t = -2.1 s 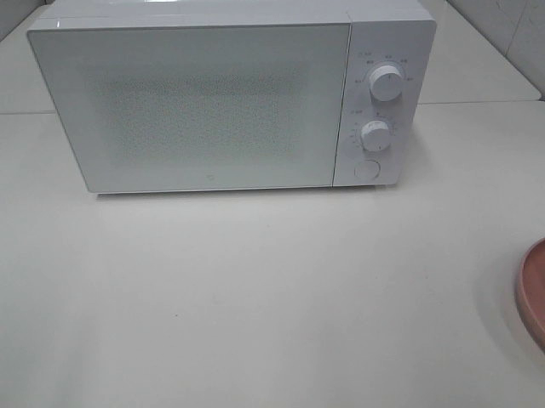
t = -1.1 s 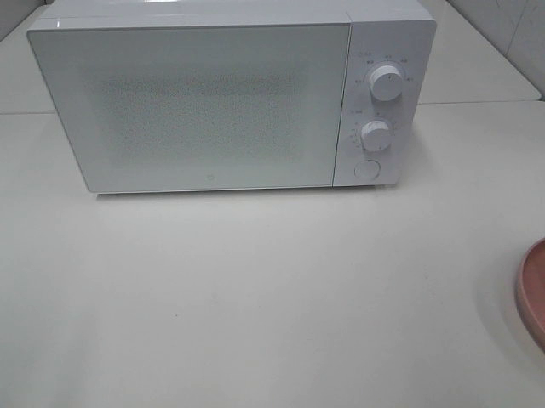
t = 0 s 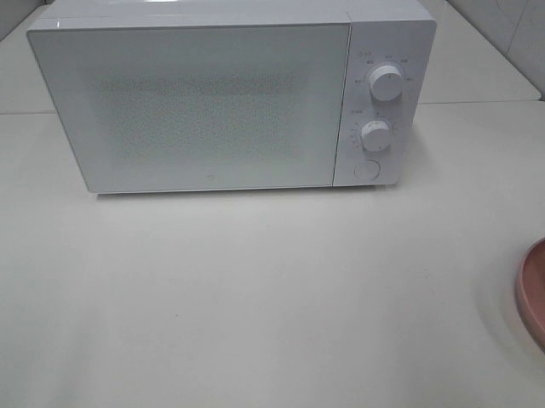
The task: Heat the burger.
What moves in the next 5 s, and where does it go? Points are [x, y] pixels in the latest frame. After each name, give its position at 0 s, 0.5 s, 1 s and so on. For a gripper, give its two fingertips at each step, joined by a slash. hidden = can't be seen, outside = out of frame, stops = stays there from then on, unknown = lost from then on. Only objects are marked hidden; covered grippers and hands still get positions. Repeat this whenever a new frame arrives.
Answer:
black robot gripper: outside outside [506, 107]/[512, 94] [454, 134]/[459, 122] [401, 160]/[406, 151] [399, 180]/[403, 173] [424, 182]/[426, 176] [407, 187]/[407, 181] [395, 190]/[395, 184] [389, 188]/[390, 182] [373, 185]/[373, 180]

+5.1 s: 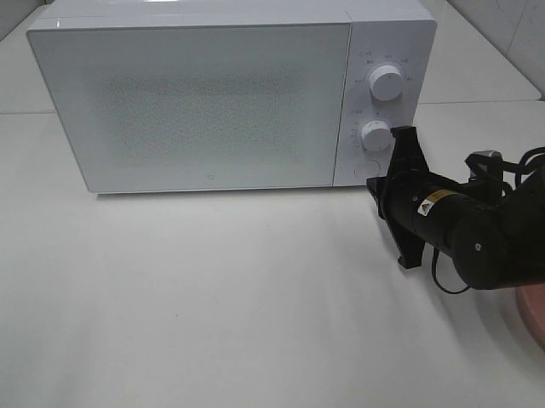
white microwave door: [201, 109] [201, 109] [201, 109] [201, 109] [183, 138] [143, 175] [118, 191] [114, 194] stops
black robot gripper: [369, 184]/[369, 179] [359, 177]/[360, 172] [363, 171]/[363, 165] [360, 171]/[360, 165] [356, 173]/[358, 167] [356, 172]/[358, 166] [358, 178]/[360, 172] [361, 202]/[362, 197] [394, 215]/[395, 206] [426, 227]/[428, 215] [471, 261]/[482, 246]

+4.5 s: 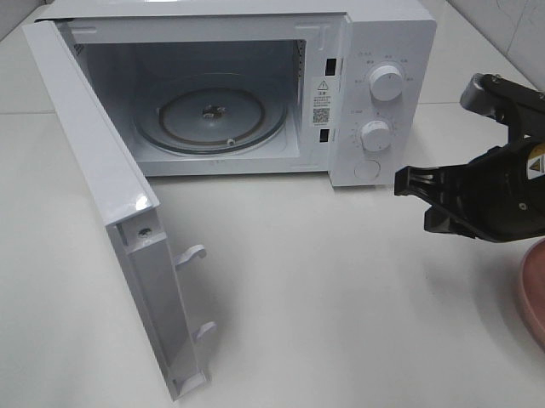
black robot gripper: [426, 227]/[428, 215] [471, 261]/[482, 246] [516, 296]/[536, 276] [529, 300]/[540, 280] [542, 305]/[543, 284] [525, 312]/[542, 289] [501, 321]/[538, 295] [495, 326]/[534, 303] [514, 326]/[536, 310] [534, 323]/[541, 314] [541, 319]/[543, 310]

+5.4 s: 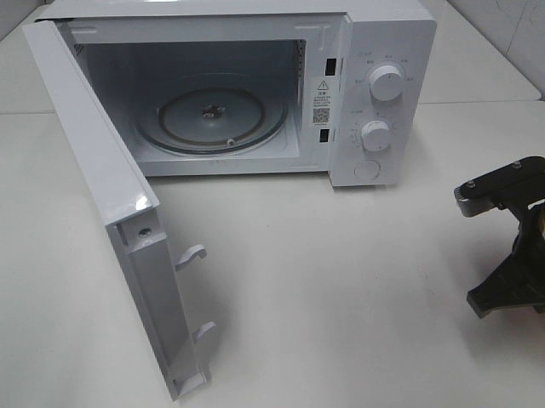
pink plate: hidden hidden hidden hidden [543, 251] [522, 237] [465, 219] [396, 204] [347, 187] [326, 199] [288, 178]
burger: hidden hidden hidden hidden [543, 214] [510, 196] [437, 180] [355, 173] [308, 158] [288, 173] [252, 156]
black robot gripper: [540, 308]/[543, 299] [543, 302]/[543, 294] [543, 300]/[543, 291] [543, 298]/[543, 287] [543, 290]/[543, 277] [532, 266]/[534, 250] [492, 227]/[494, 211] [440, 187]/[438, 169] [404, 168]/[402, 151] [381, 180]/[378, 163] [334, 156]/[332, 139]

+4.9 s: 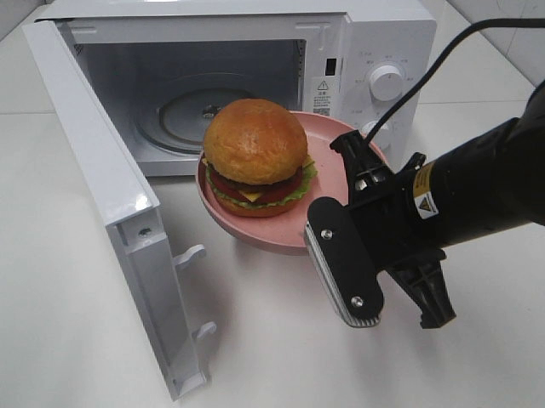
pink plate: [294, 181] [265, 168] [238, 152] [219, 140] [203, 128] [194, 116] [205, 117] stops
burger: [257, 158] [230, 147] [209, 131] [190, 120] [175, 108] [168, 90] [177, 95] stops
black robot gripper: [342, 160]/[340, 143] [303, 142]/[301, 126] [275, 122]/[272, 106] [251, 109]/[249, 94] [232, 98]/[230, 83] [218, 90]/[216, 77] [224, 92]/[222, 79] [223, 109]/[221, 70] [240, 156]/[237, 68] [256, 185]/[255, 66] [276, 197]/[285, 70]

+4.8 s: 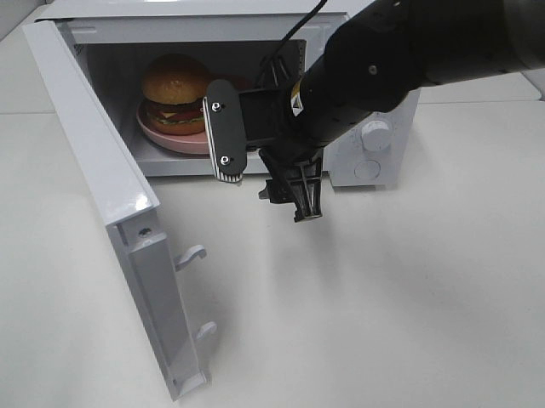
black robot gripper: [264, 195]/[268, 63] [294, 201]/[311, 82] [348, 217]/[374, 105] [432, 242]/[471, 122] outside outside outside outside outside outside outside

